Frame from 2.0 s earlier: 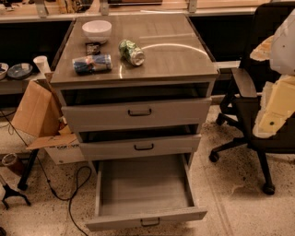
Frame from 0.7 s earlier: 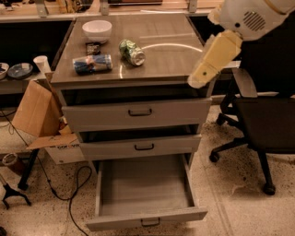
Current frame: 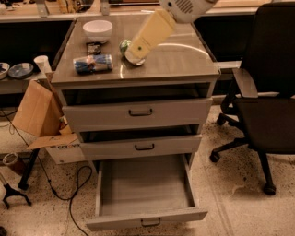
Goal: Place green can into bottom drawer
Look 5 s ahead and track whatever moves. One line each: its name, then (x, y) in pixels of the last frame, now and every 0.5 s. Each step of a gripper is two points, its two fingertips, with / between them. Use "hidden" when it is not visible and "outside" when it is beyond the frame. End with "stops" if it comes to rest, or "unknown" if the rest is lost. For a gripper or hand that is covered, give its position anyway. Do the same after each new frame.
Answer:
robot gripper: (130, 61)/(147, 26) (121, 60)/(134, 30) (115, 67)/(125, 38) (104, 78)/(115, 53) (100, 78)/(112, 56) (100, 74)/(112, 54) (107, 71)/(119, 51) (116, 66)/(127, 47) (115, 63)/(127, 45) (114, 61)/(126, 45) (118, 60)/(130, 46)

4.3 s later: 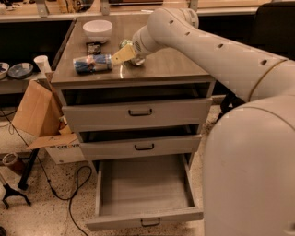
green can: (132, 53) (131, 52) (130, 52) (131, 49) (141, 41) (153, 50) (162, 72) (169, 103) (172, 135) (169, 154) (167, 165)
robot gripper: (113, 62)/(125, 44) (117, 60)/(128, 45) (121, 59)/(132, 46) (125, 55)/(135, 44) (135, 48)/(144, 35) (149, 58)/(157, 42) (159, 81)/(168, 63) (167, 112)/(175, 94) (171, 142)/(177, 127) (168, 160)/(174, 147) (165, 171)/(171, 159)

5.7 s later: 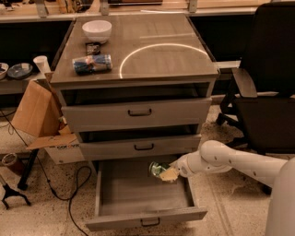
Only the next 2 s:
green can: (163, 172) (164, 176) (161, 182) (160, 188) (159, 192)
robot gripper: (161, 177)/(167, 166) (162, 182)/(168, 171) (160, 187)/(165, 177) (158, 192)/(164, 184) (158, 196)/(163, 188)

